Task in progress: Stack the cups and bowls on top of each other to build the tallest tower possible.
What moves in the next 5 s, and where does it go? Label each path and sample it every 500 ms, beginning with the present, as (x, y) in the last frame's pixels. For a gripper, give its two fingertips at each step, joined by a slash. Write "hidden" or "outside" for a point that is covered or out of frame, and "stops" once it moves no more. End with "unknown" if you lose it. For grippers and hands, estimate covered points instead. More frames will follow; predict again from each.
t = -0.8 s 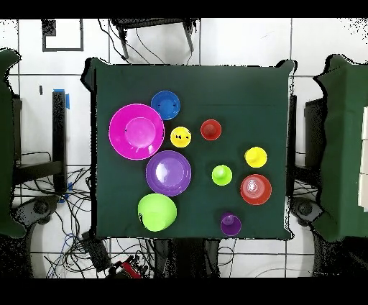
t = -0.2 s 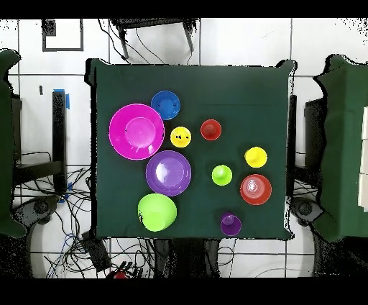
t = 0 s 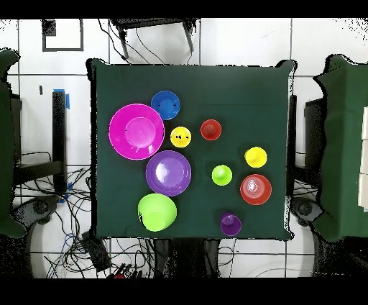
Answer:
gripper: (130, 264)/(139, 270) (130, 268)/(138, 274) (138, 265)/(146, 270) (129, 252)/(138, 256) (128, 251)/(137, 255) (127, 250)/(136, 254) (127, 250)/(135, 254) (124, 249)/(132, 253) (116, 245)/(125, 247) (115, 241)/(124, 243) (116, 237)/(126, 239)

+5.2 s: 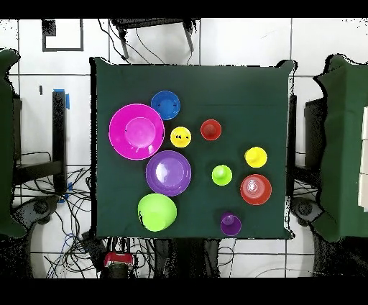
gripper: (116, 237)/(126, 239) (117, 237)/(126, 239) (117, 237)/(127, 237) (114, 236)/(124, 237) (113, 234)/(124, 235) (114, 233)/(124, 234) (114, 234)/(124, 234) (113, 235)/(123, 235) (114, 236)/(124, 236) (112, 236)/(123, 236) (106, 236)/(116, 235)

